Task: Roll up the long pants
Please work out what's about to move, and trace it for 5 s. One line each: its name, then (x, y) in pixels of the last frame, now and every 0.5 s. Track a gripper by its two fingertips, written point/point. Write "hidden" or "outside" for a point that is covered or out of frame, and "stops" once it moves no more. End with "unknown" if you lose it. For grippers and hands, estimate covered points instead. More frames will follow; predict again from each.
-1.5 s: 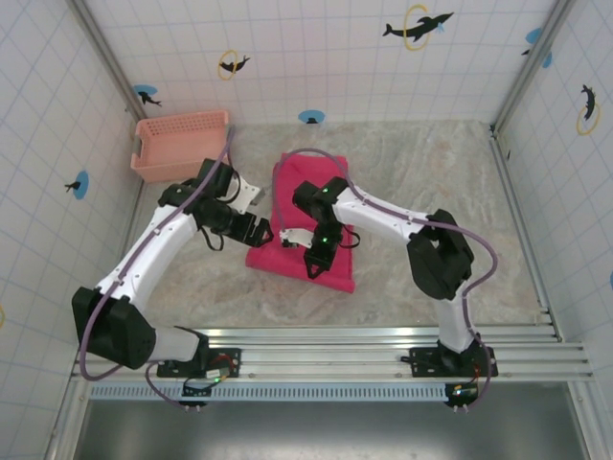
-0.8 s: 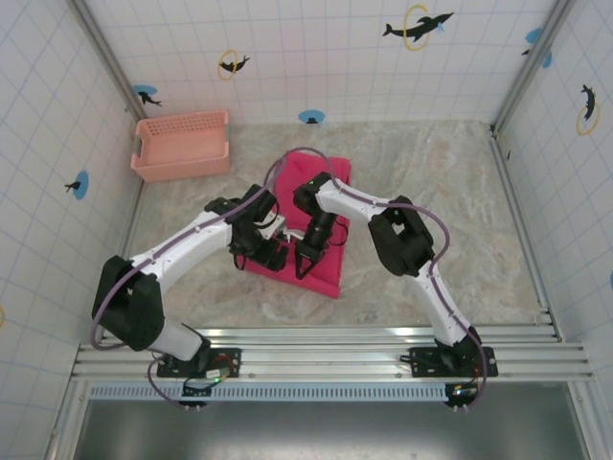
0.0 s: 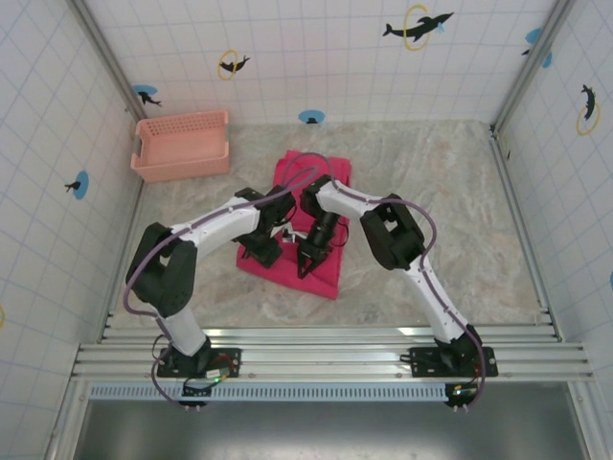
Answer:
robot's left gripper: (237, 242)/(263, 263) (245, 237)/(271, 257) (234, 251)/(260, 272) (234, 252)/(259, 272) (233, 252)/(259, 273) (232, 252)/(257, 274) (229, 248)/(254, 270) (223, 239)/(248, 262) (233, 235)/(257, 257) stops
robot's right gripper: (301, 277)/(303, 276) (309, 270)/(316, 267) (313, 289)/(318, 282) (314, 282)/(319, 272) (317, 289)/(322, 279) (317, 287)/(318, 286) (307, 264)/(307, 263) (306, 262)/(306, 261) (310, 265)/(312, 261) (323, 262)/(331, 243) (316, 290)/(319, 267)

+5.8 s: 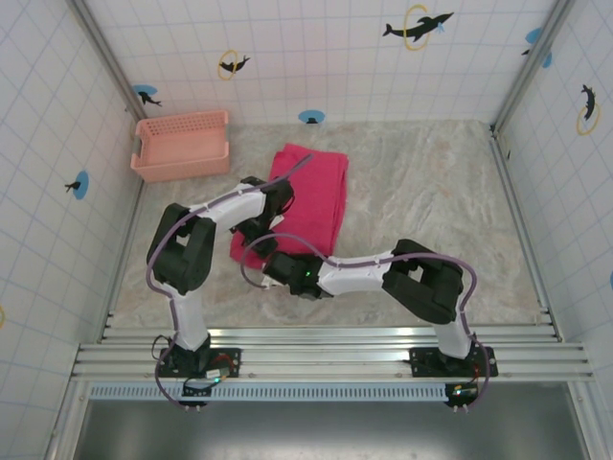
pink long pants: (297, 213) (298, 226) (299, 232) (298, 233) (298, 234) (298, 233) (299, 232) (298, 227) (296, 231) (292, 244) (289, 250)
robot's left gripper: (235, 234)/(258, 256) (227, 194)/(255, 216) (220, 218)/(248, 240) (229, 223)/(256, 244) (247, 234)/(272, 254) (249, 234)/(273, 254) (250, 232)/(274, 253) (251, 229)/(275, 250) (249, 224)/(273, 245) (236, 201)/(262, 223) (231, 220)/(257, 242)
robot's right gripper: (301, 268)/(301, 264) (303, 278)/(304, 274) (291, 269)/(292, 268) (298, 269)/(300, 268) (302, 267)/(307, 265) (309, 268)/(318, 251) (304, 298)/(309, 277) (303, 278)/(305, 265) (308, 270)/(309, 266) (294, 289)/(295, 287) (299, 270)/(301, 269)

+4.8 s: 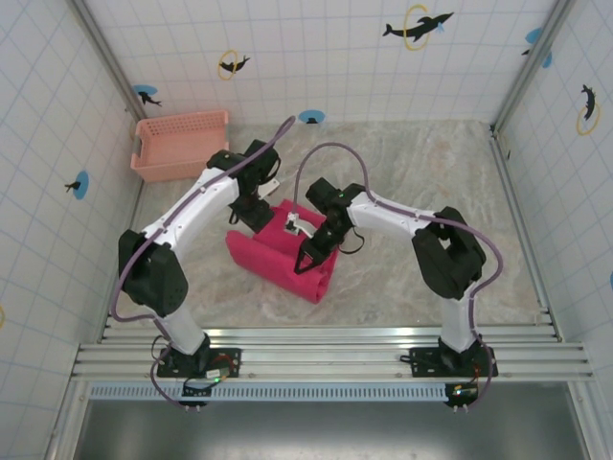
pink long pants: (287, 251) (290, 248) (291, 247) (292, 246) (291, 244) (288, 244) (289, 252) (302, 233) (304, 231) (315, 229) (317, 223)
robot's left gripper: (231, 202)/(258, 225) (240, 226)/(265, 248) (251, 230)/(275, 251) (252, 230)/(275, 250) (252, 230)/(275, 250) (252, 226)/(274, 247) (236, 192)/(263, 214) (236, 213)/(261, 235) (257, 214)/(281, 235) (269, 209)/(291, 230) (270, 209)/(291, 230)
robot's right gripper: (297, 272)/(298, 271) (301, 270)/(303, 270) (308, 265)/(316, 260) (301, 291)/(315, 258) (305, 296)/(313, 263) (308, 276)/(310, 266) (296, 284)/(299, 279) (300, 252)/(304, 252) (300, 250)/(302, 251) (295, 247)/(309, 247) (296, 269)/(320, 243)

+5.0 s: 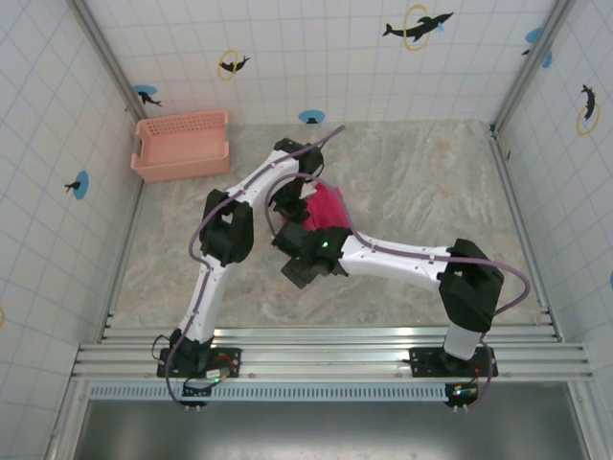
pink long pants: (317, 223) (319, 223) (322, 219) (325, 214) (319, 214) (311, 215) (306, 209) (305, 206) (303, 206) (298, 207) (296, 208)
robot's left gripper: (270, 209)/(291, 230) (270, 209)/(291, 230) (270, 210)/(291, 230) (272, 212)/(293, 233) (258, 206)/(281, 226) (227, 189)/(254, 207) (246, 194)/(272, 211) (262, 206)/(292, 213) (293, 198)/(321, 193) (281, 205)/(311, 204) (278, 214)/(306, 215)
robot's right gripper: (296, 269)/(320, 243) (296, 271)/(311, 243) (302, 259)/(309, 236) (325, 242)/(327, 234) (320, 246)/(324, 236) (311, 242)/(319, 237) (306, 230)/(311, 231) (305, 227)/(309, 229) (305, 226)/(309, 228) (303, 227)/(307, 229) (298, 228)/(301, 230)

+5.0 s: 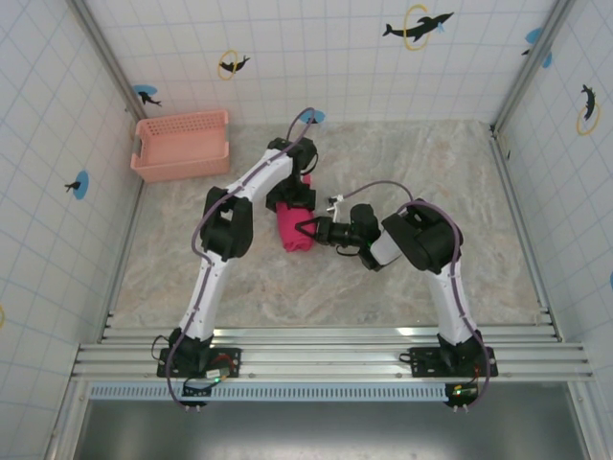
pink long pants: (296, 208) (297, 210) (259, 190) (244, 163) (229, 136) (203, 111) (159, 114) (178, 150) (177, 156) (176, 162) (175, 163)
pink plastic basket: (182, 147) (182, 147) (182, 147) (180, 148) (177, 149) (175, 150) (175, 150) (177, 149) (176, 156) (175, 163) (175, 164)
robot's left gripper: (278, 213)/(307, 215) (287, 215)/(299, 215) (252, 196)/(264, 192) (237, 129)/(248, 122) (237, 155)/(248, 148) (204, 117)/(212, 107) (158, 119)/(162, 106) (183, 155)/(186, 143) (180, 164)/(187, 139) (175, 173)/(187, 148) (158, 160)/(175, 135)
robot's right gripper: (298, 228)/(301, 230) (304, 234)/(311, 239) (353, 242)/(378, 240) (380, 276)/(408, 275) (380, 277)/(409, 274) (377, 277)/(404, 274) (355, 266)/(380, 261) (336, 267)/(360, 260) (328, 268)/(354, 260) (329, 256)/(359, 247) (333, 258)/(363, 249)

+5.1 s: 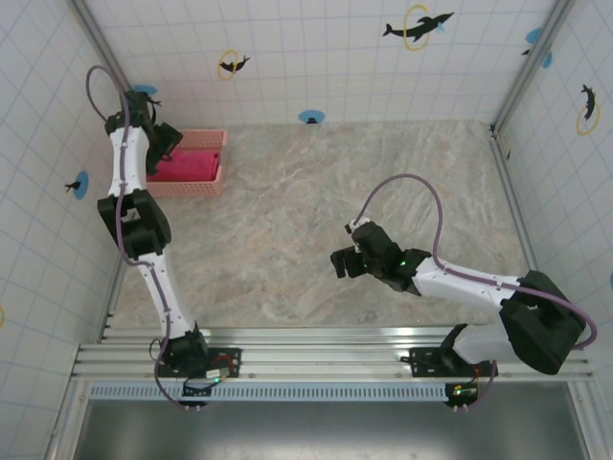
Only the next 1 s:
robot's left gripper: (158, 168)/(177, 143) (193, 216)/(224, 212) (216, 214)/(246, 224)
robot's right gripper: (332, 257)/(362, 247) (390, 222)/(425, 218) (418, 223)/(451, 222)

